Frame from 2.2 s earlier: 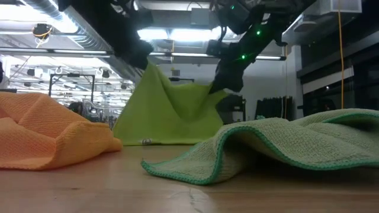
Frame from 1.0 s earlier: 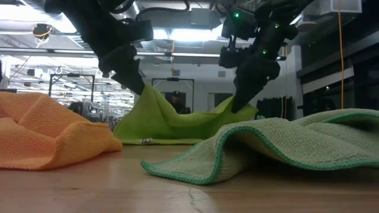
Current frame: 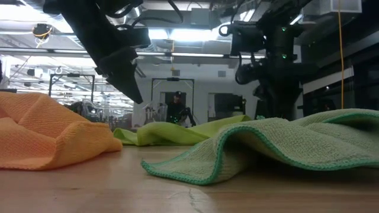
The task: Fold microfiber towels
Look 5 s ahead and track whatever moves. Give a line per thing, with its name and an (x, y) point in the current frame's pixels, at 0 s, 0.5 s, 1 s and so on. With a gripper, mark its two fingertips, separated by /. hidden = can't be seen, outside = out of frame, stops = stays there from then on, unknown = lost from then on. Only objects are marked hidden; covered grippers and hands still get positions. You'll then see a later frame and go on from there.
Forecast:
robot's left gripper: (139, 102)/(140, 102) (126, 113)/(128, 114) (107, 109)/(106, 110) (117, 66)/(118, 66) (118, 59)/(120, 60) stops
robot's right gripper: (278, 125)/(272, 126) (250, 105)/(246, 107) (193, 80)/(188, 82) (159, 105)/(162, 103) (135, 99)/(141, 101) (117, 127)/(126, 126) (119, 128)/(126, 127) (119, 129)/(126, 128) (116, 118)/(122, 116) (188, 113)/(191, 109) (242, 85)/(244, 79)

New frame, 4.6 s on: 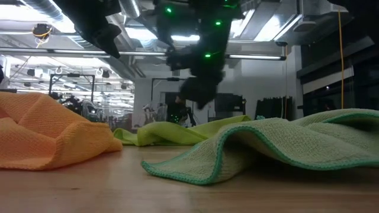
robot's right gripper: (201, 110)/(204, 105) (254, 85)/(257, 79) (238, 110)/(240, 110) (190, 98)/(194, 99) (204, 142)/(207, 141) (206, 141)/(203, 141) (211, 106)/(212, 107) (228, 136)/(230, 135) (207, 122)/(210, 122) (213, 128)/(216, 128) (206, 128)/(208, 128)

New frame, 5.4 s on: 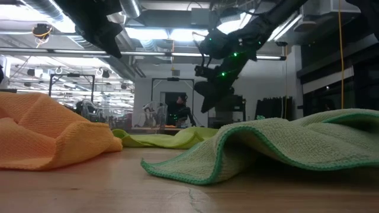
robot's right gripper: (202, 113)/(202, 113) (209, 120)/(212, 121) (206, 130)/(212, 131) (205, 130)/(209, 131) (208, 134)/(208, 134) (195, 114)/(195, 114) (197, 110)/(200, 110) (182, 106)/(185, 107) (172, 97)/(174, 98) (158, 89)/(161, 91) (154, 123)/(162, 125)

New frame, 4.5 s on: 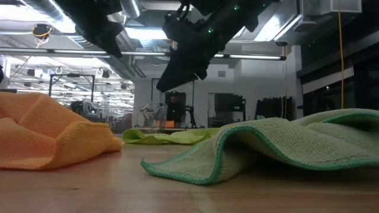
lime green towel: (182, 137) (182, 137) (181, 137) (182, 137) (185, 137) (197, 137) (198, 138) (197, 138) (197, 138) (196, 138) (195, 135)
robot's left gripper: (119, 56)/(121, 57) (119, 56)/(121, 57) (119, 56)/(122, 57) (120, 56)/(122, 57) (120, 56)/(122, 57) (140, 88)/(142, 88) (161, 121)/(162, 123) (163, 129)/(165, 132) (160, 136)/(161, 139) (156, 137)/(156, 137) (143, 130)/(143, 130)
robot's right gripper: (158, 89)/(161, 91) (154, 123)/(162, 125) (145, 144)/(152, 140) (149, 145)/(153, 142) (173, 150)/(173, 150) (202, 148)/(202, 148) stops

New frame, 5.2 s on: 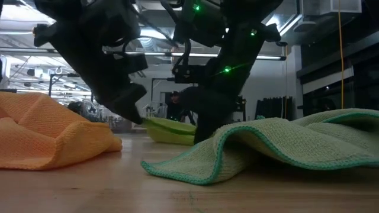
lime green towel: (194, 134) (195, 135) (197, 136) (197, 136) (197, 136) (197, 136) (194, 136) (188, 135) (185, 135) (182, 134) (181, 134)
robot's left gripper: (137, 124)/(137, 124) (130, 127)/(130, 127) (129, 130)/(129, 130) (128, 133)/(128, 133) (128, 133)/(128, 133) (128, 133)/(128, 133) (128, 133)/(128, 133) (128, 133)/(128, 133) (126, 136)/(126, 136) (131, 126)/(131, 126) (128, 121)/(128, 121)
robot's right gripper: (202, 148)/(203, 148) (209, 151)/(209, 150) (207, 138)/(209, 136) (237, 121)/(237, 116) (243, 144)/(239, 138) (225, 143)/(222, 136) (220, 137)/(219, 136) (212, 130)/(212, 130) (200, 120)/(200, 119) stops

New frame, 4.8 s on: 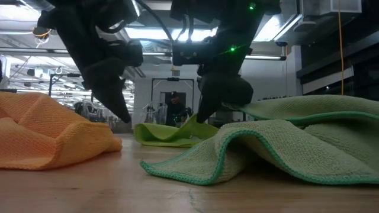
lime green towel: (181, 134) (180, 134) (179, 134) (178, 134) (167, 134) (169, 141) stops
pale green towel with teal trim: (285, 144) (285, 143) (285, 143) (285, 143) (285, 139) (284, 136) (283, 135) (286, 139) (286, 143) (284, 147) (284, 147)
robot's left gripper: (127, 121)/(127, 121) (131, 123)/(131, 125) (134, 128)/(136, 132) (132, 133)/(132, 133) (124, 136)/(124, 136) (114, 137)/(115, 140) (109, 119)/(109, 122) (122, 96)/(124, 97) (127, 94)/(130, 95) (129, 93)/(132, 94) (134, 87)/(137, 89)
robot's right gripper: (200, 122)/(200, 122) (197, 121)/(197, 121) (195, 122)/(195, 122) (194, 122)/(194, 122) (182, 124)/(182, 124) (161, 119)/(162, 119) (166, 94)/(168, 92) (260, 71)/(262, 68) (300, 53)/(301, 50) (283, 86)/(286, 86) (255, 112)/(257, 113)

